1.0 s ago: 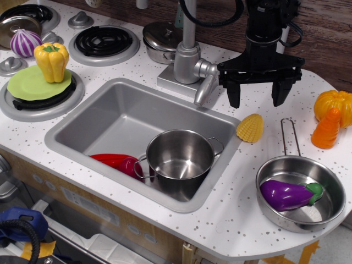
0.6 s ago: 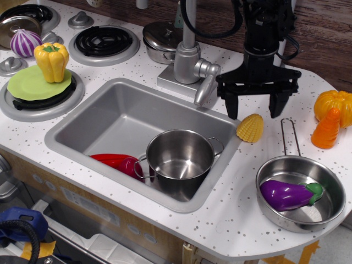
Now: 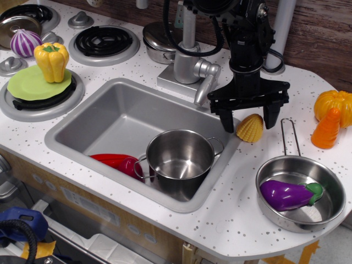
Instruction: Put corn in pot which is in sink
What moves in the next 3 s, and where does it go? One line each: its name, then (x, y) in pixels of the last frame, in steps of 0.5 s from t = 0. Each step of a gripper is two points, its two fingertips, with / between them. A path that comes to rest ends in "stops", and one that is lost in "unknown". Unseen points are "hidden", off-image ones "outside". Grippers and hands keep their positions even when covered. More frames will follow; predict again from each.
yellow toy corn: (250, 128) (251, 128) (247, 132) (232, 120) (203, 116) (190, 144) (172, 172)
black robot gripper: (230, 133)/(269, 129) (238, 133)/(266, 129) (236, 134)/(262, 133) (222, 121)/(249, 121) (192, 116)/(220, 117) (176, 119)/(211, 117) (166, 122)/(207, 118)

